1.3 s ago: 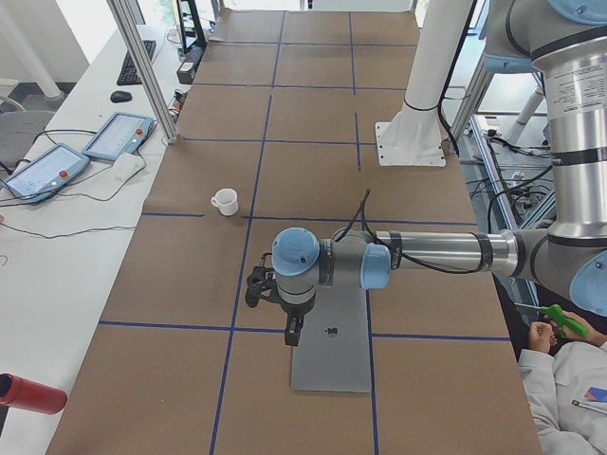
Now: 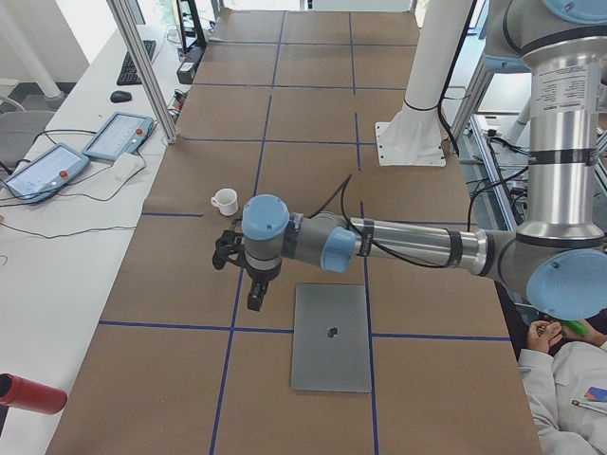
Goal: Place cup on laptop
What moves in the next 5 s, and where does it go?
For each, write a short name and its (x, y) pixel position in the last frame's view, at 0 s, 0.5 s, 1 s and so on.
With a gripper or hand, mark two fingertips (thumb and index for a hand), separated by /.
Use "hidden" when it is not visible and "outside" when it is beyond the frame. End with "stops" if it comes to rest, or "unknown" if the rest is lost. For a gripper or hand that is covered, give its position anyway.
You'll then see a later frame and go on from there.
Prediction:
white cup: (226, 202) (226, 202) (226, 202) (226, 202) (226, 202) (226, 198) (222, 192) (224, 192) (250, 217) (289, 269) (329, 320)
robot gripper: (253, 310)/(256, 302) (215, 233)/(217, 227) (208, 216)/(209, 210) (204, 206)/(206, 202) (211, 212)/(213, 207) (211, 206)/(213, 202) (206, 197)/(207, 194) (206, 197)/(207, 194) (231, 222)/(232, 219) (269, 277)/(270, 273) (308, 331)/(309, 328)

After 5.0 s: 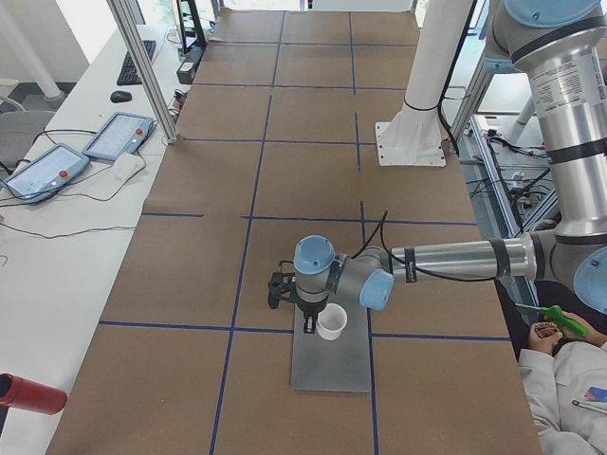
green-handled tool: (560, 319) (560, 319) (560, 319) (560, 319) (560, 319) (561, 317) (562, 315) (563, 312) (567, 310) stops
robot gripper: (309, 333)/(310, 329) (314, 338)/(315, 334) (316, 341)/(317, 337) (314, 341)/(315, 337) (312, 341)/(313, 337) (309, 347)/(310, 340) (305, 353)/(306, 345) (301, 360)/(303, 350) (299, 353)/(301, 343) stops
human hand on the right: (561, 312)/(548, 320) (562, 312)/(549, 324) (563, 312)/(550, 327) (563, 313)/(551, 325) (563, 314)/(551, 324) (566, 312)/(552, 322) (568, 311)/(553, 320) (571, 309)/(555, 318) (579, 309)/(558, 312) (585, 309)/(560, 308) (585, 308)/(559, 308)

